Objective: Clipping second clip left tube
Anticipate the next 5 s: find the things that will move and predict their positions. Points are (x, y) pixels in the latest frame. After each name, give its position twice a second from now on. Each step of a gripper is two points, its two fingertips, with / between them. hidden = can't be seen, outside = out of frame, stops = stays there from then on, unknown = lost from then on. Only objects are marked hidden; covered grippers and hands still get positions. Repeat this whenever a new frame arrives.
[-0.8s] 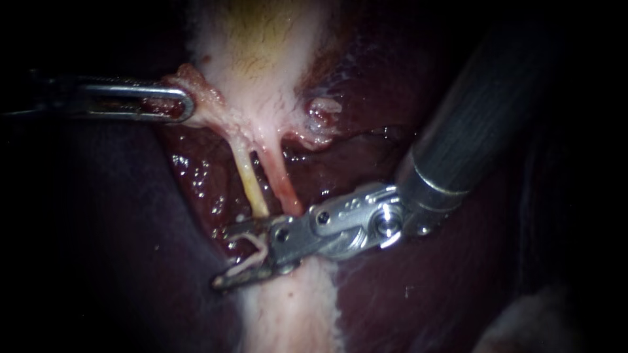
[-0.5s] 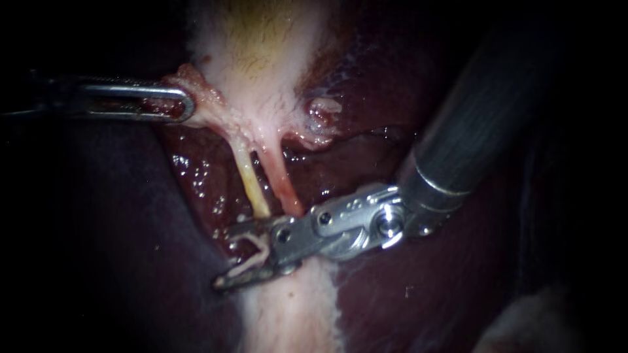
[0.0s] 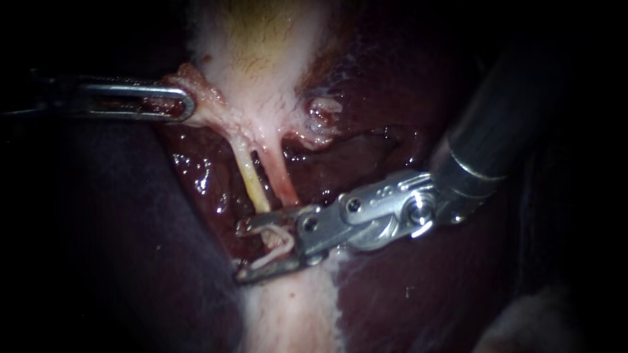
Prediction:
white surgical clip: (273, 245) (293, 236) (305, 229) (311, 218) (303, 213) (281, 215) (259, 221) (250, 233) (249, 240) (248, 243) (247, 246)
yellow tube: (251, 182) (252, 181) (252, 182) (251, 182) (249, 181) (249, 180) (248, 181) (244, 187) (242, 192) (242, 195) (241, 198)
right gripper: (243, 225)/(237, 278) (261, 215)/(257, 272) (270, 208)/(269, 264) (275, 199)/(274, 252) (272, 194)/(268, 245) (255, 193)/(246, 243) (239, 198)/(225, 246) (229, 210)/(214, 259) (223, 222)/(210, 267) (217, 232)/(209, 268) (211, 242)/(208, 270)

